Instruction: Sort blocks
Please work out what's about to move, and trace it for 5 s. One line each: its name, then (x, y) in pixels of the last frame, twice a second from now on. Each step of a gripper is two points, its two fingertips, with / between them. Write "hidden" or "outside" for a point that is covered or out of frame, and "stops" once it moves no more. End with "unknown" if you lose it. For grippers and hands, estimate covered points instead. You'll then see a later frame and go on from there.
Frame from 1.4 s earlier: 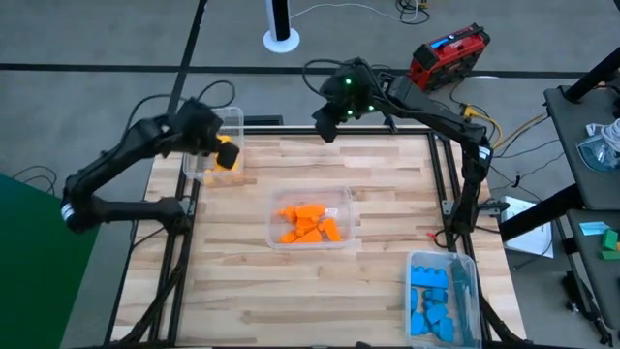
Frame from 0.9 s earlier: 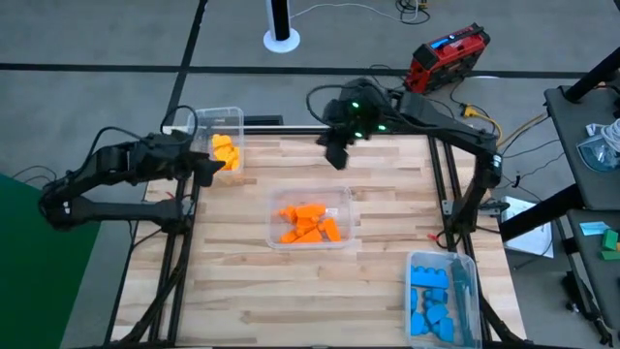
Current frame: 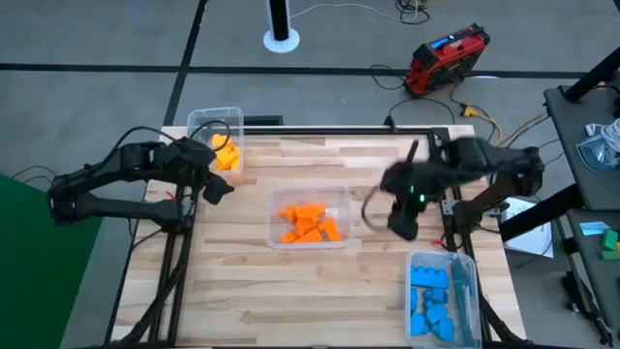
left gripper: (234, 188)/(233, 191) (226, 187)/(225, 190) (224, 187)/(223, 189) (224, 186)/(223, 189) (223, 185)/(222, 188) (225, 183)/(224, 186) (233, 155)/(232, 176) (213, 155)/(209, 178) (200, 157)/(194, 180) (216, 164)/(212, 185) (232, 172)/(229, 191)
right gripper: (401, 217)/(398, 214) (410, 254)/(407, 252) (410, 262)/(407, 260) (408, 262)/(405, 260) (406, 263)/(403, 261) (373, 206)/(373, 203) (357, 174)/(358, 171) (377, 165)/(378, 162) (394, 159)/(395, 156) (400, 166)/(401, 163) (407, 173)/(408, 170)

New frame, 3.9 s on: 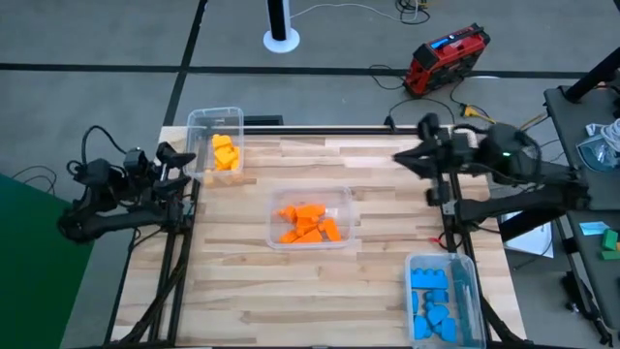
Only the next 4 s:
left gripper: (197, 155)/(191, 178) (213, 163)/(208, 184) (229, 170)/(225, 190) (240, 176)/(238, 195) stops
right gripper: (392, 158)/(393, 155) (399, 165)/(400, 162) (405, 171)/(406, 168) (408, 177)/(409, 174) (399, 181)/(400, 179) stops

